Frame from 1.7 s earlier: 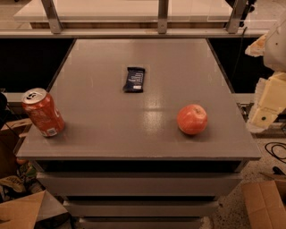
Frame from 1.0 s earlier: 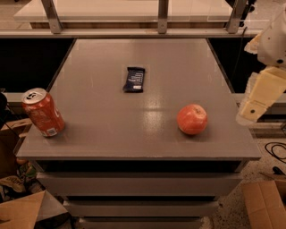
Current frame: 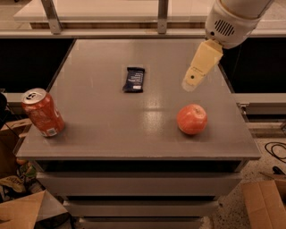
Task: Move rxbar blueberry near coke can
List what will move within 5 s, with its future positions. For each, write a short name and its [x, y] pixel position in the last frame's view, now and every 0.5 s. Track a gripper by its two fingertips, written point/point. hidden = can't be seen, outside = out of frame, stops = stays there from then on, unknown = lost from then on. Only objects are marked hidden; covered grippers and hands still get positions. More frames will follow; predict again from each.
robot gripper: [186, 89]/[217, 44] [171, 82]/[211, 45] [155, 76]/[204, 46] [138, 71]/[194, 49] [117, 68]/[178, 56] [112, 70]/[174, 62] [108, 72]/[170, 69] [106, 75]/[167, 75] [108, 79]/[167, 83] [109, 79]/[166, 84] [109, 79]/[165, 84]

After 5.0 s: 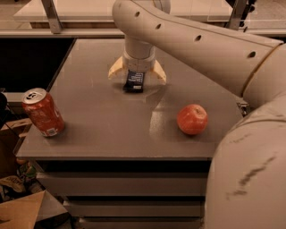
dark blue snack bar: [135, 80] [135, 80] [135, 80] [136, 80] [136, 80] [130, 75] [124, 70] [116, 76] [108, 84] [102, 92] [95, 97]
robot gripper: [109, 79]/[165, 84] [113, 79]/[164, 83] [117, 79]/[159, 81] [122, 78]/[153, 80] [127, 78]/[147, 78] [121, 74]/[141, 74] [114, 69]/[135, 69] [106, 76]/[127, 75] [97, 84]/[120, 83] [91, 91]/[114, 92] [84, 95]/[109, 96]

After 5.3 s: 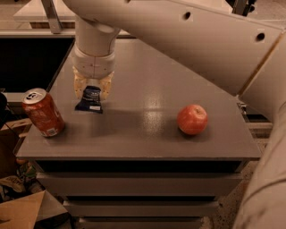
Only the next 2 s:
dark blue snack bar: [90, 100] [84, 106] [83, 111] [84, 115] [88, 122]
robot gripper: [79, 98]/[104, 99] [73, 104]/[98, 106] [71, 109]/[97, 111] [72, 110]/[98, 113] [72, 112]/[102, 114]

